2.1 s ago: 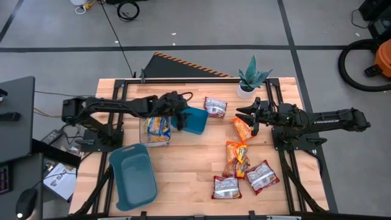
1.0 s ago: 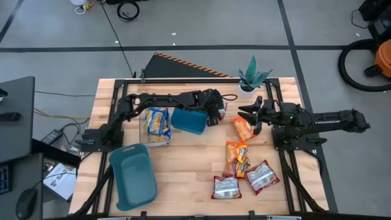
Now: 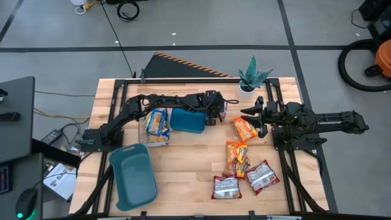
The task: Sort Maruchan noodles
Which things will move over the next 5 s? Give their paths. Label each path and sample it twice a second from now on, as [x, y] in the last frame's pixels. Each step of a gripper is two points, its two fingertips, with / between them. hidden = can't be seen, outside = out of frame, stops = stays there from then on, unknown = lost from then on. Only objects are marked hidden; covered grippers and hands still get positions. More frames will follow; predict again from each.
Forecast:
red and white noodle packet: [215, 107] [215, 107] [215, 107] [215, 107] [215, 107] [214, 107] [212, 110] [207, 116] [198, 123] [195, 124] [194, 120]
robot's left gripper: [217, 106]/[217, 112] [224, 113]/[223, 119] [225, 113]/[222, 119] [225, 115]/[223, 121] [223, 117]/[222, 119] [222, 114]/[222, 115] [223, 108]/[223, 108] [210, 117]/[210, 117] [203, 122]/[203, 122] [203, 117]/[203, 117] [201, 117]/[201, 117]
robot's right gripper: [241, 116]/[240, 111] [241, 117]/[240, 111] [241, 118]/[240, 112] [241, 118]/[240, 113] [241, 118]/[240, 113] [241, 118]/[240, 113] [243, 125]/[241, 120] stops

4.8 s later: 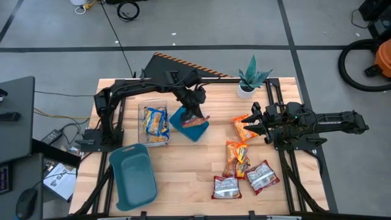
red and white noodle packet: [195, 122] [187, 126] [157, 155] [139, 176] [137, 186] [135, 190] [134, 191] [135, 189] [136, 187] stops
robot's left gripper: [202, 117]/[202, 117] [193, 120]/[193, 121] [165, 155]/[165, 156] [146, 177]/[146, 178] [141, 197]/[141, 197] [140, 193]/[140, 194] [137, 196]/[137, 196] [137, 191]/[137, 192] [139, 186]/[139, 188] [154, 181]/[153, 184] [180, 170]/[179, 173]

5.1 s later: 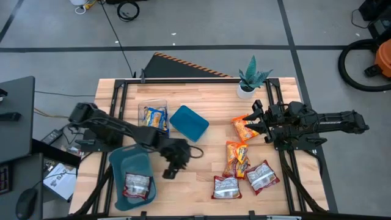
red and white noodle packet: [227, 188] [227, 188] [226, 188] [226, 188] [218, 183] [191, 176] [165, 170] [146, 164] [128, 159] [130, 158] [132, 156]
robot's left gripper: [185, 168]/[184, 171] [208, 167]/[204, 170] [217, 177]/[211, 178] [219, 181]/[215, 182] [215, 181]/[215, 181] [189, 171]/[189, 171] [149, 161]/[149, 161] [129, 154]/[129, 154] [124, 157]/[124, 158] [126, 157]/[126, 157] [129, 153]/[129, 154]

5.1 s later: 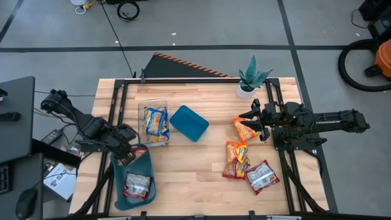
red and white noodle packet: [132, 156] [134, 165] [134, 170] stops
orange noodle packet: [244, 128] [244, 128] [244, 128] [244, 128] [244, 128] [244, 128] [245, 128] [246, 128] [248, 128] [235, 123] [219, 118]
robot's left gripper: [130, 152]/[130, 152] [132, 161]/[134, 165] [155, 151]/[155, 156] [168, 122]/[169, 128] [164, 113]/[165, 116] [162, 118]/[162, 121] [149, 115]/[149, 117] [151, 118]/[151, 119] stops
robot's right gripper: [240, 122]/[239, 116] [240, 122]/[239, 116] [241, 120]/[240, 115] [242, 118]/[240, 112] [231, 111]/[232, 107] [225, 118]/[227, 114] [231, 123]/[234, 117] [230, 126]/[233, 120] [234, 126]/[235, 125] [229, 121]/[229, 121] [209, 108]/[209, 108]

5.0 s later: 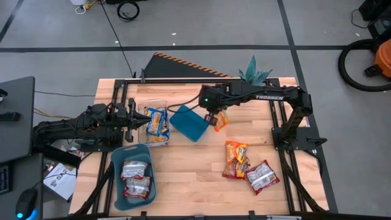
orange noodle packet: [219, 118] [204, 117] [197, 117] [193, 117] [188, 119] [190, 121] [194, 122] [190, 125] stops
robot's right gripper: [209, 108]/[209, 108] [189, 108]/[189, 107] [189, 107]/[189, 107] [186, 110]/[186, 110] [183, 113]/[183, 113] [186, 114]/[186, 114] [189, 117]/[189, 117] [189, 117]/[189, 115] [201, 129]/[201, 127] [219, 155]/[219, 152] [231, 159]/[232, 152]

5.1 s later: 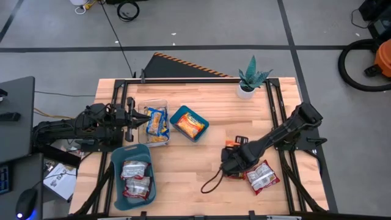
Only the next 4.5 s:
orange noodle packet: [236, 152] [237, 148] hidden hidden [190, 119] [195, 122] stops
robot's right gripper: [235, 160]/[236, 153] [238, 153]/[239, 152] [229, 138]/[229, 138] [200, 118]/[200, 118] [190, 113]/[190, 113] [198, 125]/[198, 120] [209, 152]/[209, 145] [230, 178]/[228, 169] [240, 187]/[240, 179] [247, 175]/[247, 174]

